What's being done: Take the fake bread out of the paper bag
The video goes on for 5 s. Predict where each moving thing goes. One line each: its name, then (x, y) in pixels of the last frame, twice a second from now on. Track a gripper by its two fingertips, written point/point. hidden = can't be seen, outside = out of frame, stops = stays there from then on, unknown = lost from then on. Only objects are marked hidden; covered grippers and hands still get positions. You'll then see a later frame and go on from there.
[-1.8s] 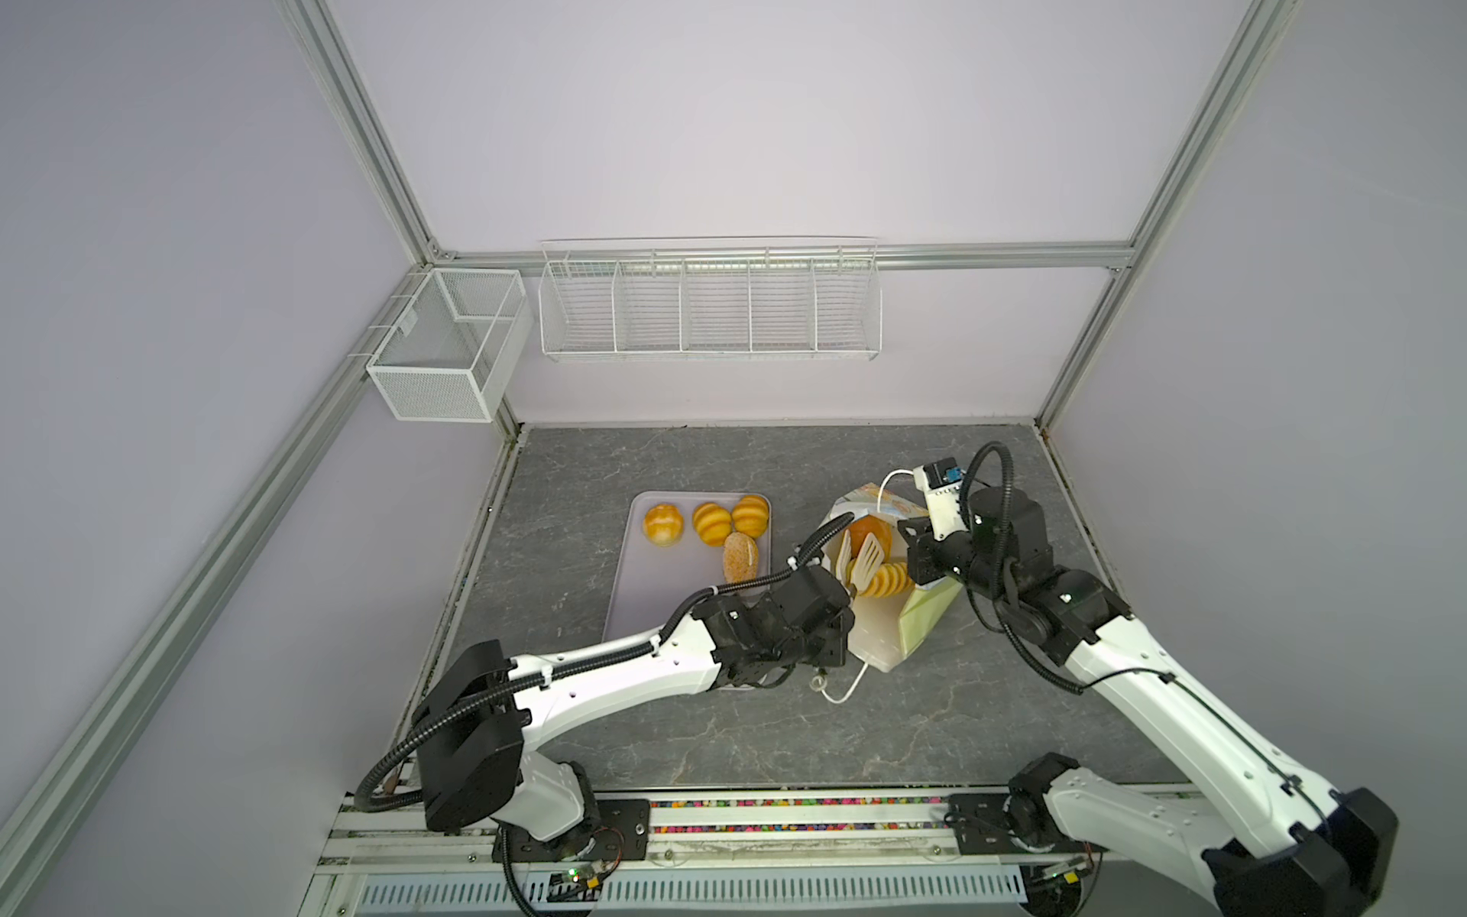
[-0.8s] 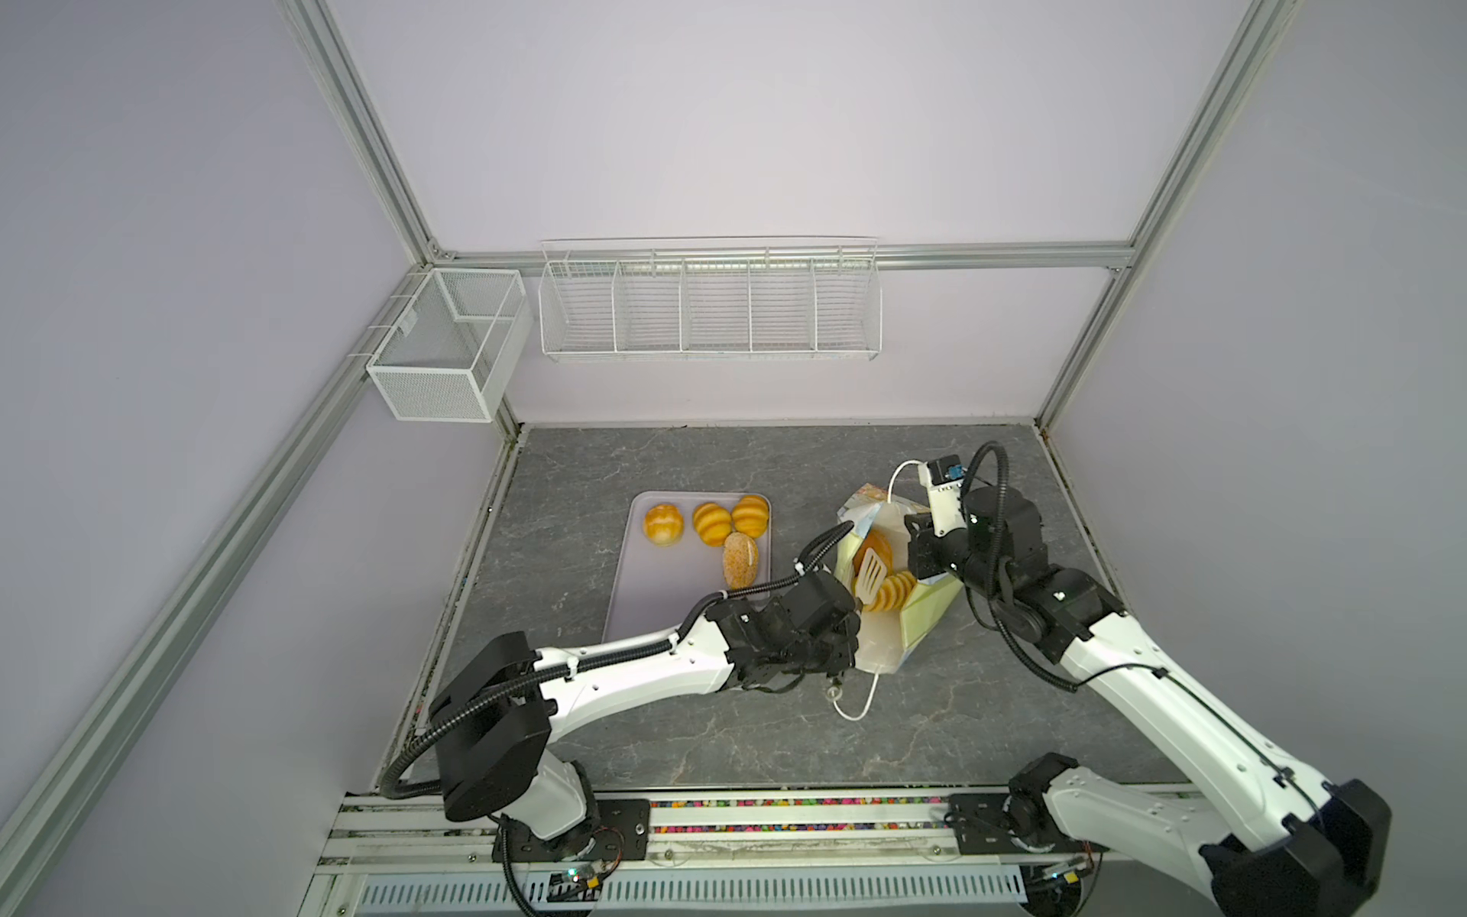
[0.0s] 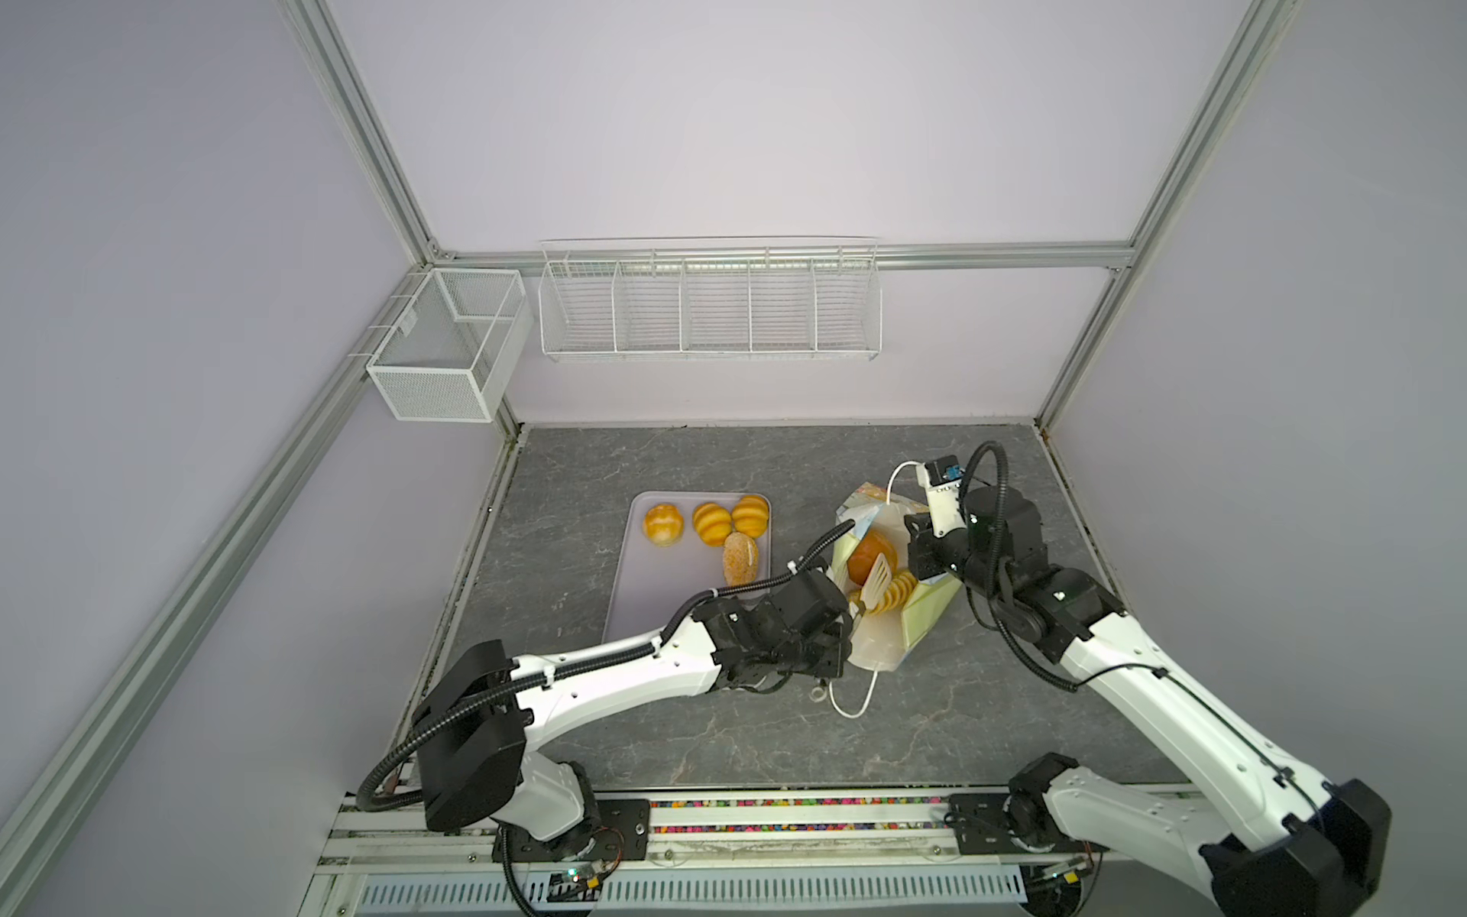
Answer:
round brown bun: (871, 557) (876, 564) (878, 569) (866, 566) (775, 532) (723, 559) (672, 586) stops
left gripper with tongs: (857, 550)/(885, 559) (853, 555)/(887, 571) (853, 559)/(880, 573) (844, 555)/(869, 569) (749, 525)/(779, 534) (702, 546)/(729, 556) (655, 568)/(678, 577) (665, 568)/(683, 576) (667, 565)/(684, 566) (668, 559)/(685, 555) (711, 526)/(723, 531)

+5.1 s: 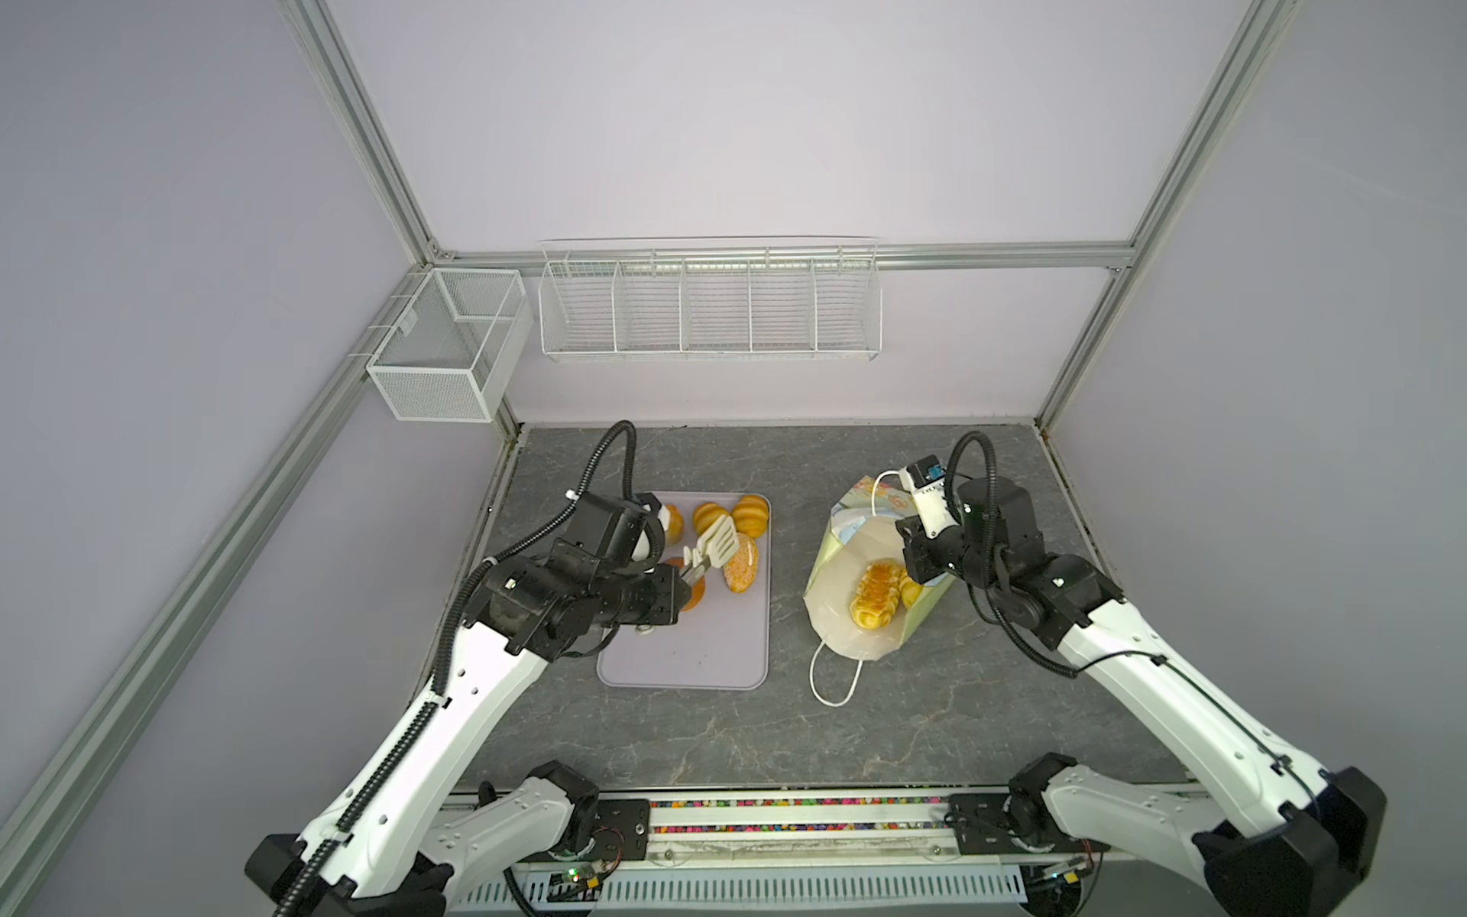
long ridged bread: (876, 594) (873, 597) (870, 601) (872, 603) (875, 597) (869, 584) (868, 574) (876, 558) (863, 536) (802, 502) (749, 541)
left gripper with tongs: (722, 520)/(733, 527) (785, 564)/(797, 572) (847, 609)/(860, 617) (888, 622)/(900, 632) (889, 592)/(900, 603) (877, 573)/(891, 584) (873, 564)/(885, 576) (876, 548)/(888, 562) (857, 524)/(869, 538) (787, 487)/(803, 501) (738, 519)/(754, 531)
right gripper: (899, 520)/(905, 525) (897, 526)/(904, 530) (895, 531)/(902, 536) (897, 534)/(904, 539) (903, 534)/(910, 539) (906, 534)/(913, 539) (909, 530)/(916, 535) (914, 521)/(921, 525) (924, 513)/(931, 518) stops

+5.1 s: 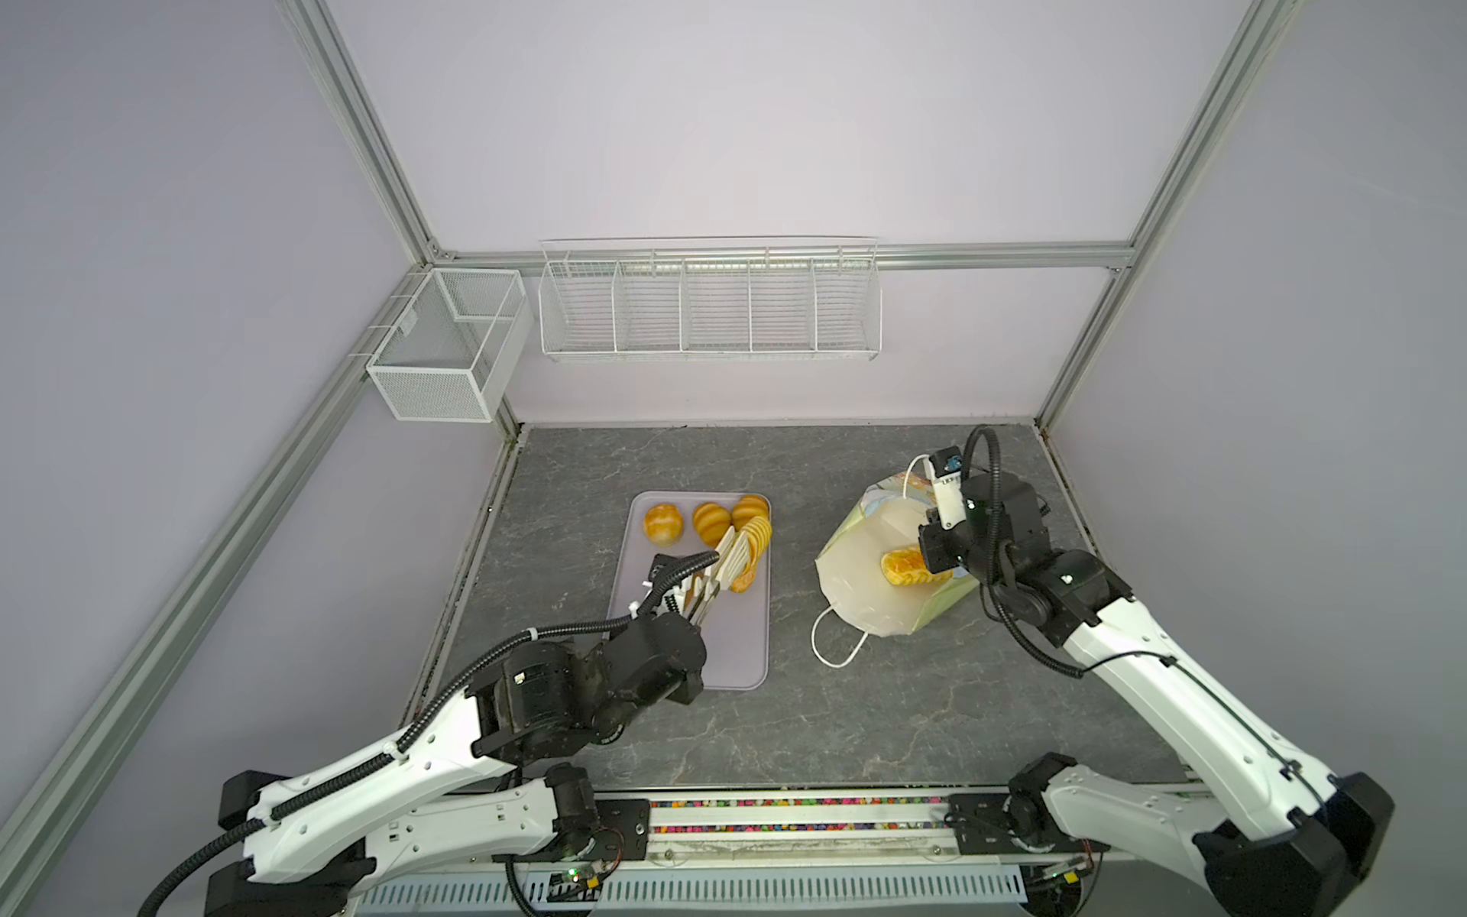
long ridged bread: (743, 552) (741, 587) (736, 593) (731, 589) (730, 597) (723, 612) (716, 625) (696, 626) (690, 628) (688, 628) hidden
left gripper with tongs: (733, 530)/(749, 541) (712, 577)/(730, 586) (698, 597)/(716, 606) (695, 591)/(712, 598) (697, 592)/(715, 600) (693, 601)/(711, 607) (671, 630)/(687, 637) (646, 622)/(662, 631) (636, 619)/(652, 628) (646, 578)/(660, 587) (763, 534)/(773, 544)

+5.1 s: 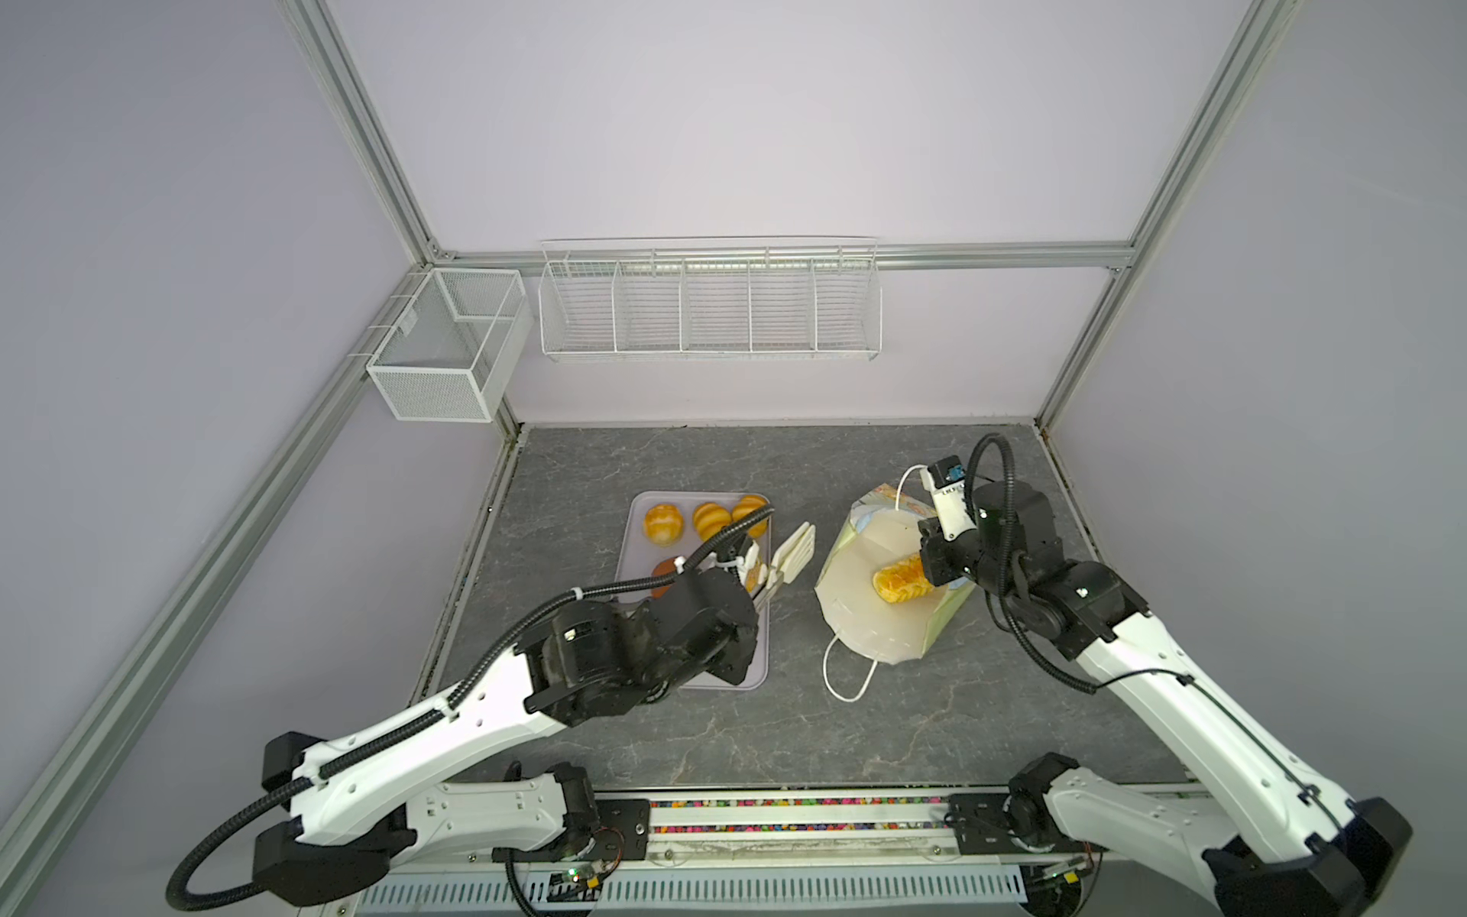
long ridged bread: (910, 578) (912, 587) (904, 585) (897, 588) (893, 589) (891, 589) (886, 589) (882, 588) stops
left gripper with tongs: (805, 523)/(814, 532) (894, 564)/(901, 571) (904, 584)/(913, 598) (907, 583)/(916, 597) (908, 584)/(917, 597) (906, 585)/(916, 598) (889, 585)/(903, 598) stops
right gripper: (919, 520)/(926, 525) (915, 534)/(921, 539) (908, 536)/(915, 540) stops

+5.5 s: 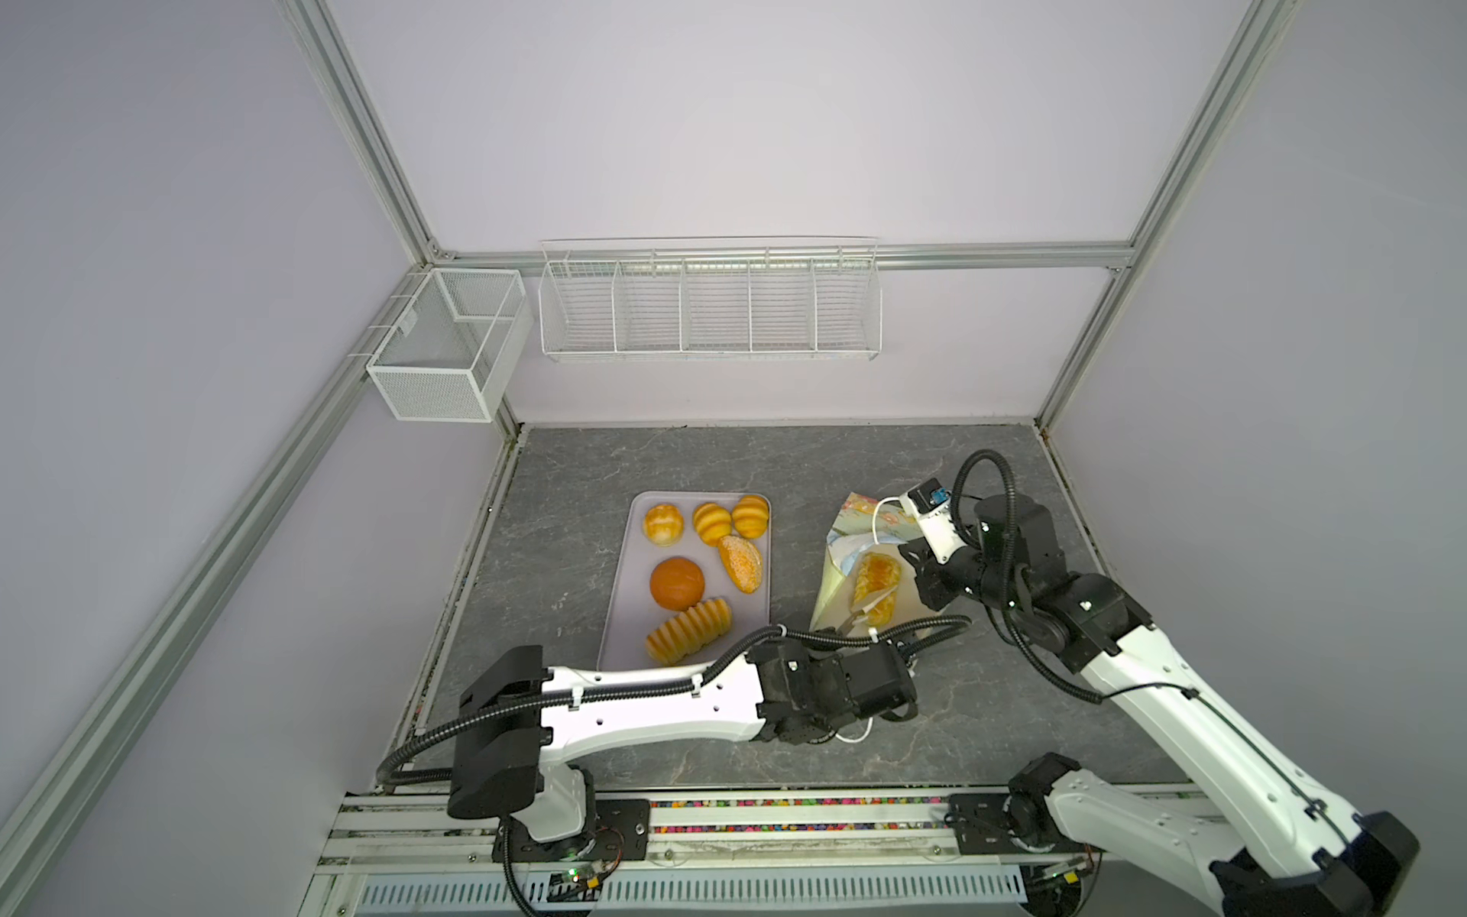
printed paper bag: (876, 585) (871, 578) (871, 585) (873, 576) (857, 557) (878, 502) (903, 486) (909, 483) stops
long ridged bread: (873, 589) (864, 578) (864, 573) (878, 568) (880, 578) (828, 475) (718, 429) (732, 490) (746, 550) (754, 610) (741, 614)
left gripper with tongs: (878, 587)/(892, 594) (857, 569)/(873, 582) (860, 564)/(878, 578) (873, 559)/(887, 574) (873, 566)/(887, 587) (800, 477)/(823, 493) (692, 436)/(720, 445) (708, 489)/(734, 498) (724, 543)/(748, 551) (738, 596)/(756, 603) (717, 606)/(735, 612)
right gripper: (901, 543)/(908, 548) (899, 541)/(905, 546) (899, 539)/(905, 543) (899, 530)/(906, 534) (901, 507)/(908, 511) (901, 452)/(908, 456) (919, 426)/(924, 433) (938, 455)/(943, 466) (956, 483)/(963, 499) (960, 530)/(970, 548) (941, 537)/(950, 557)

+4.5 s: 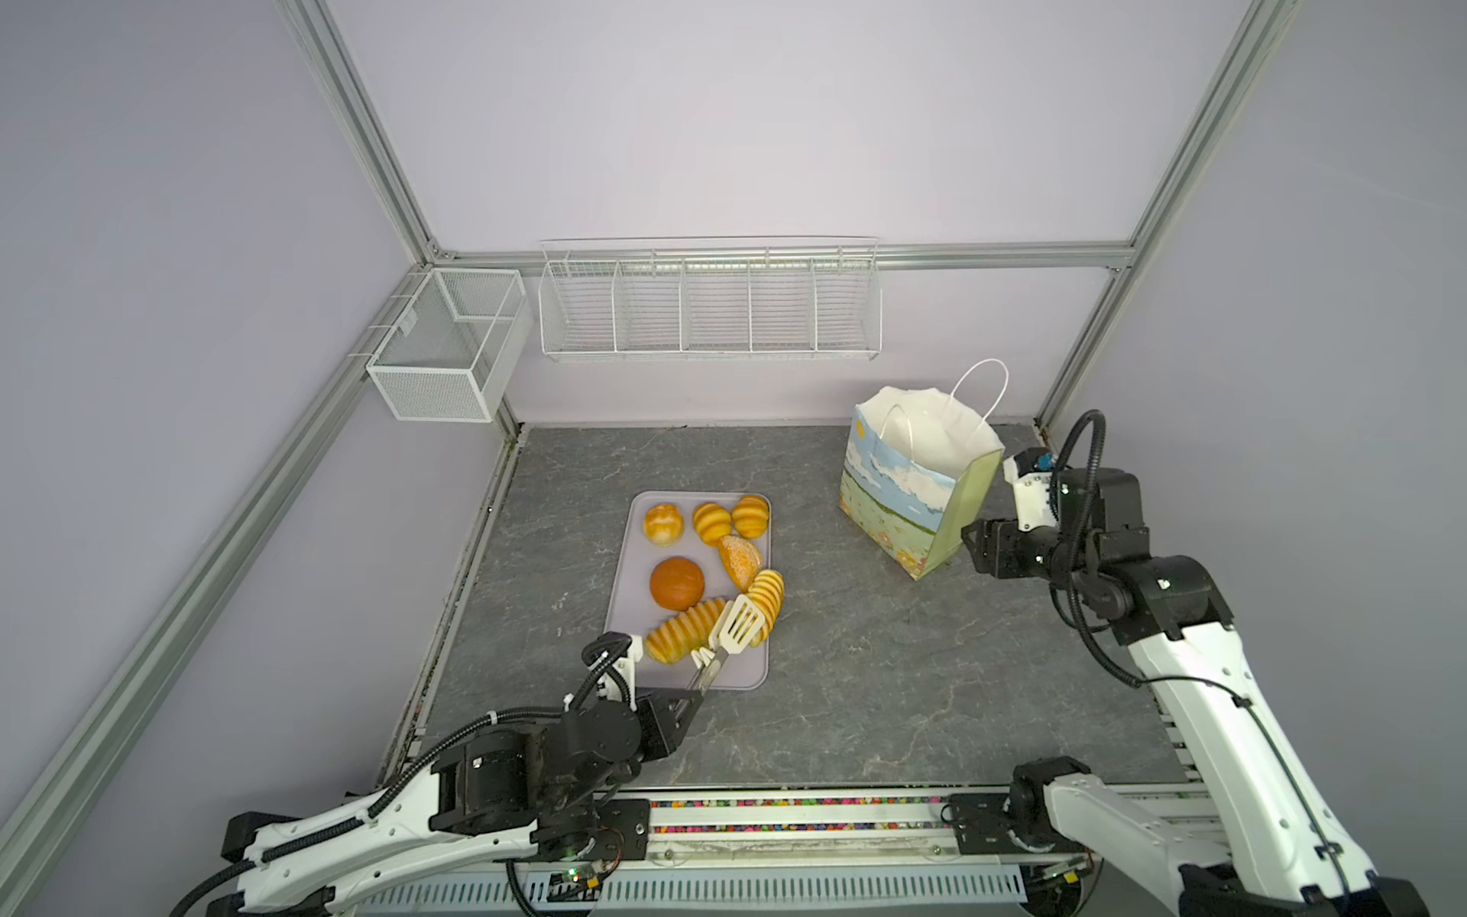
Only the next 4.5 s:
long ridged bread: (754, 610) (741, 614) (736, 622) (718, 610) (718, 591) (733, 614) (729, 624) stops
left gripper with tongs: (738, 596)/(756, 603) (717, 606)/(735, 612) (707, 619)/(726, 625) (685, 596)/(704, 603) (692, 578)/(713, 585) (706, 608)/(724, 614) (701, 624)/(722, 630) (678, 637)/(718, 626) (687, 599)/(712, 599) (737, 552)/(751, 561)
right gripper: (960, 530)/(970, 548) (941, 537)/(950, 557) (932, 539)/(941, 559) (928, 539)/(938, 559) (928, 539)/(938, 559) (924, 555)/(935, 575) (921, 555)/(933, 575) (919, 552)/(931, 573) (911, 563)/(922, 582) (902, 581)/(914, 599)

